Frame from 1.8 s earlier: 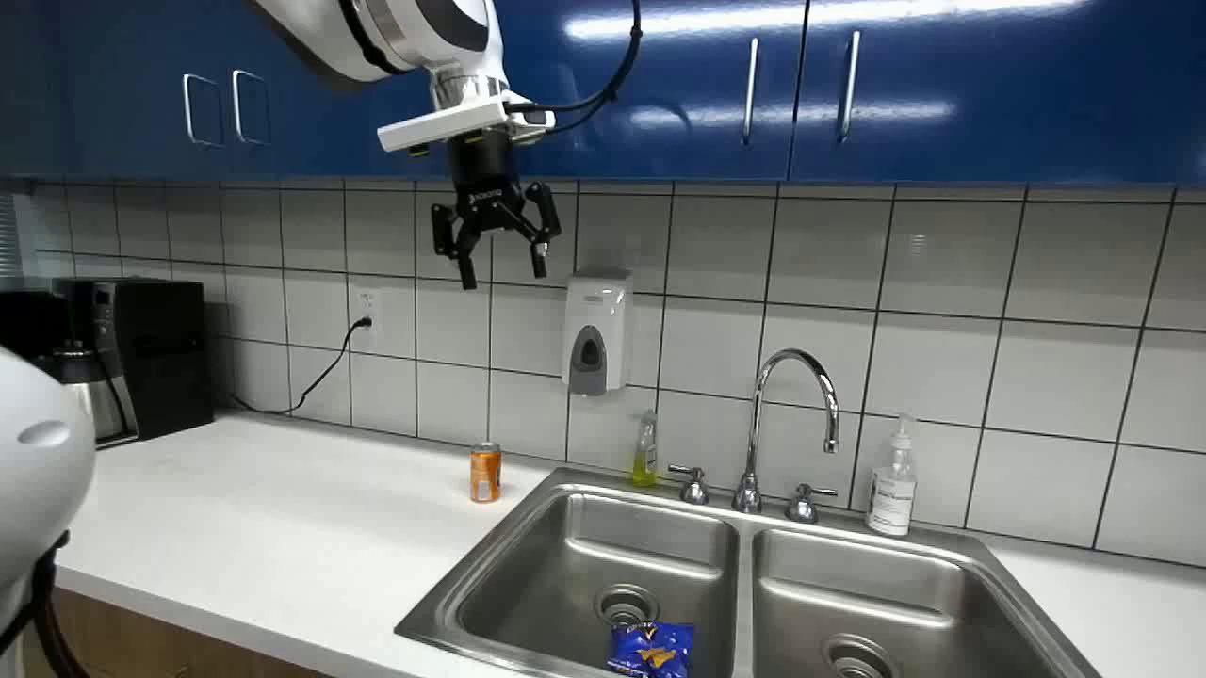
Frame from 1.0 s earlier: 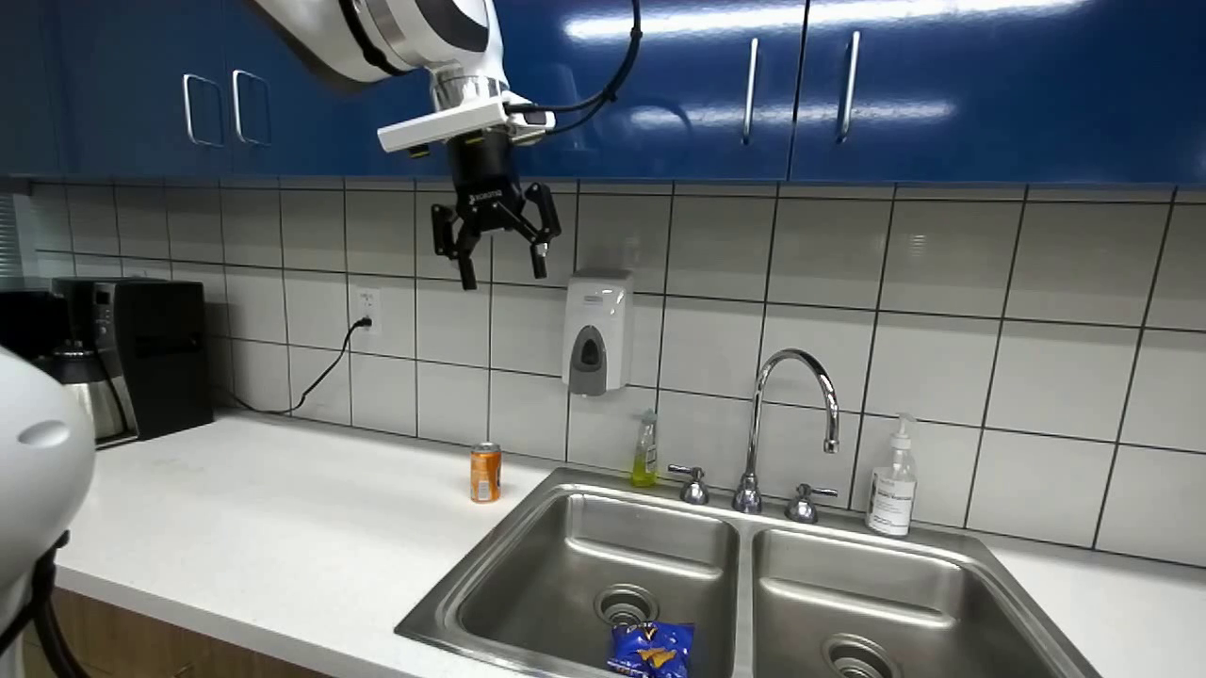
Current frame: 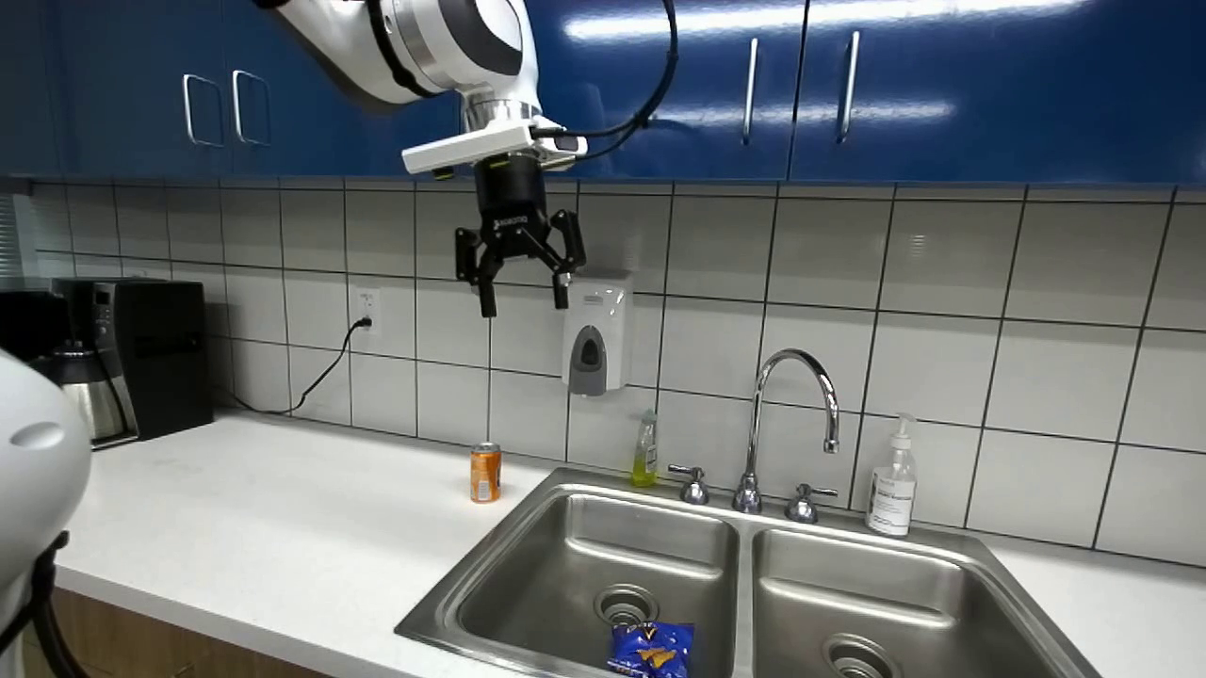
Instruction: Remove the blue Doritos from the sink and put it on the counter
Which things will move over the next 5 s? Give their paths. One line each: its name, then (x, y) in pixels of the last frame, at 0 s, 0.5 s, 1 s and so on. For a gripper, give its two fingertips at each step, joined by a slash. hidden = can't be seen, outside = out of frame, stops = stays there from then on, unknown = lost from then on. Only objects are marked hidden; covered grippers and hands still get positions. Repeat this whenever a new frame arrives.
gripper: (563, 309)/(495, 318) (582, 333)/(511, 338) (581, 368)/(512, 372) (582, 400)/(515, 401) (600, 447)/(534, 443) (611, 492)/(547, 485) (616, 525)/(555, 516) (634, 551)/(576, 541) (660, 570)/(606, 560) (666, 580)/(612, 571) (666, 580)/(612, 571)

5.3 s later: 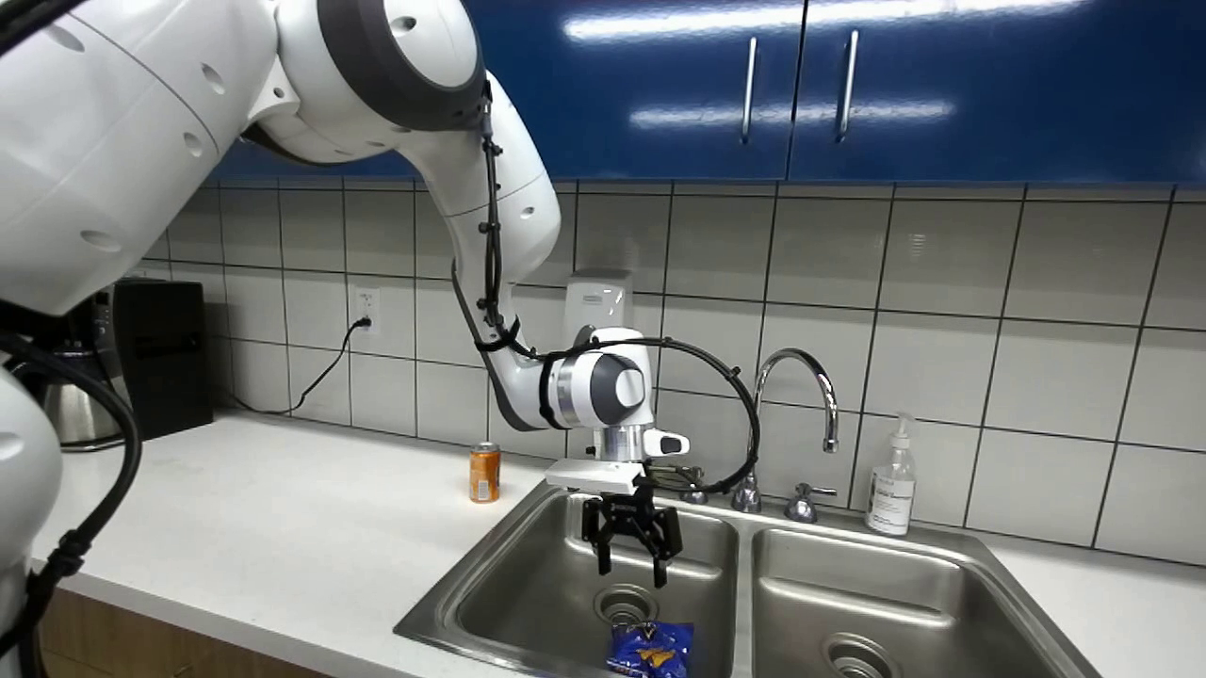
blue Doritos bag: (650, 654) (650, 654) (650, 654) (650, 654) (652, 654) (656, 655) (659, 655) (660, 654) (662, 633) (666, 606) (664, 582)
gripper: (661, 585)/(608, 575) (657, 610)/(605, 599) (672, 631)/(620, 618) (687, 648)/(635, 635) (690, 658)/(638, 645) (680, 662)/(650, 655) (670, 657)/(668, 656) (670, 656)/(668, 655) (670, 630)/(669, 630) (676, 599)/(675, 599) (675, 580)/(674, 580)

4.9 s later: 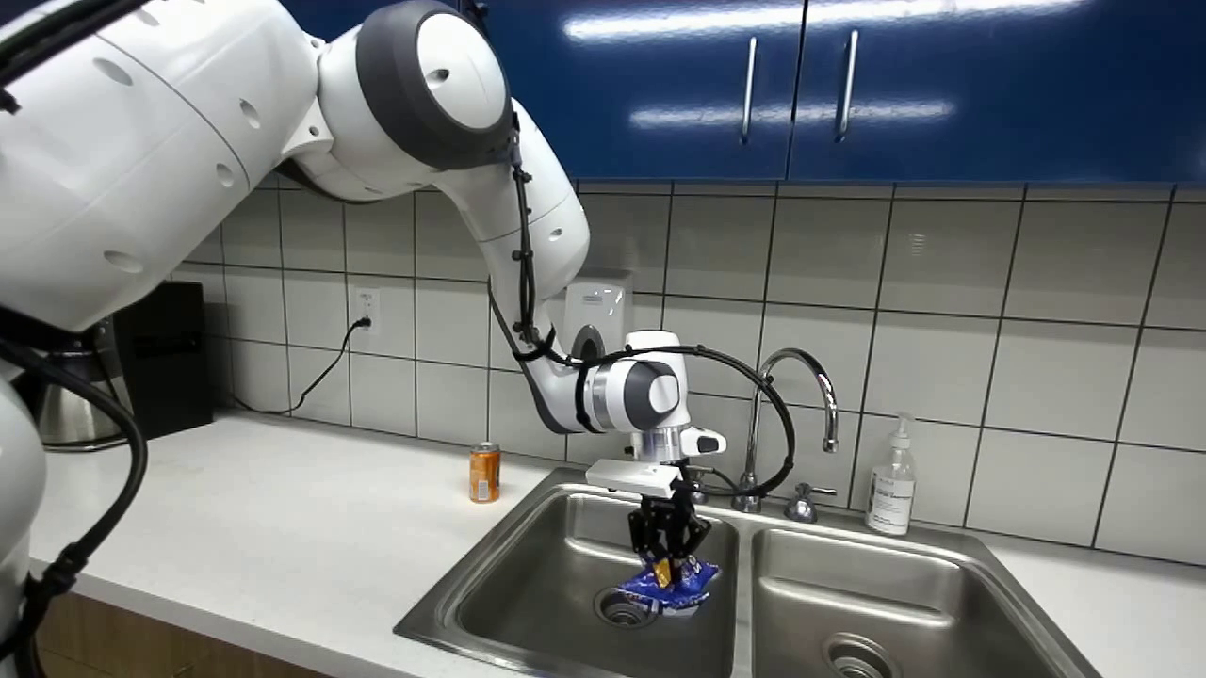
blue Doritos bag: (669, 584) (635, 571) (601, 559) (546, 552) (475, 549) (426, 542) (392, 532) (367, 527) (349, 534) (336, 539) (323, 545)
gripper: (676, 582)/(675, 582) (664, 566)/(663, 566) (622, 551)/(620, 551) (553, 548)/(551, 548) (481, 544)/(478, 544) (427, 534)/(425, 535) (401, 523)/(398, 524) (375, 517)/(373, 518) (357, 526)/(355, 526) (347, 532)/(344, 533) (331, 540)/(329, 540)

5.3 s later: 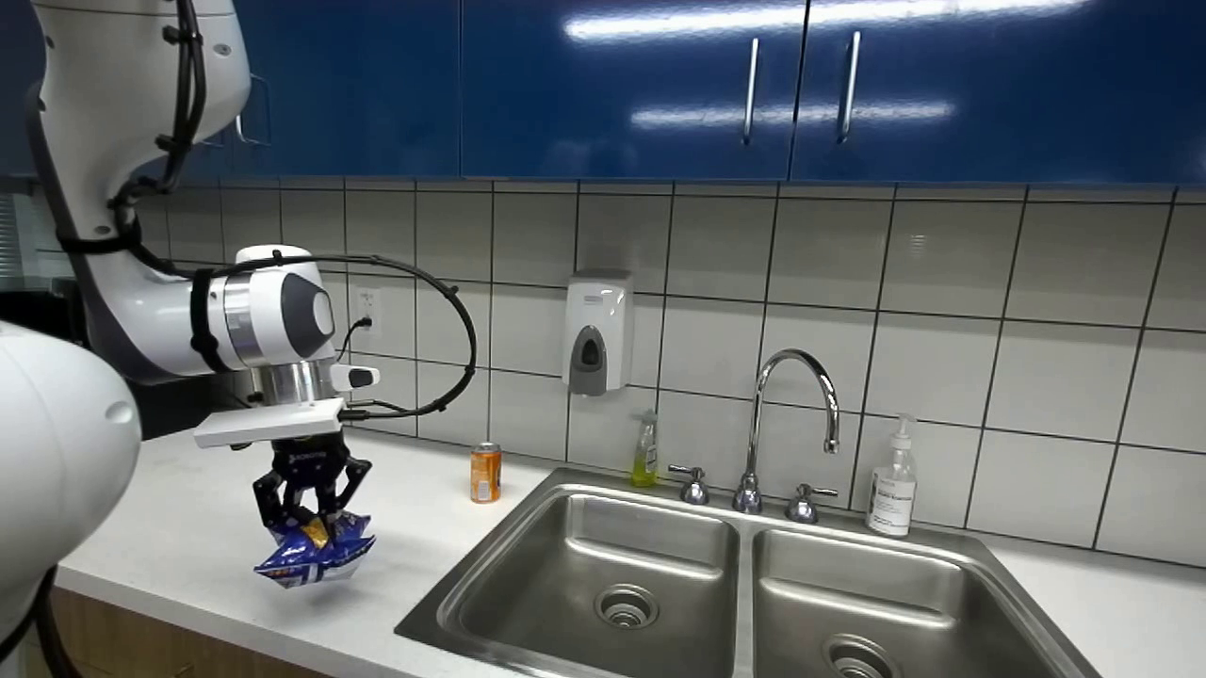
gripper: (329, 540)/(327, 541) (327, 540)/(325, 541) (327, 540)/(325, 541) (327, 543)/(324, 544) (326, 546)/(324, 546) (330, 543)/(328, 543) (331, 553)/(327, 554) (350, 549)/(308, 557) (359, 536)/(294, 546) (358, 517)/(293, 525) (359, 515)/(292, 520)

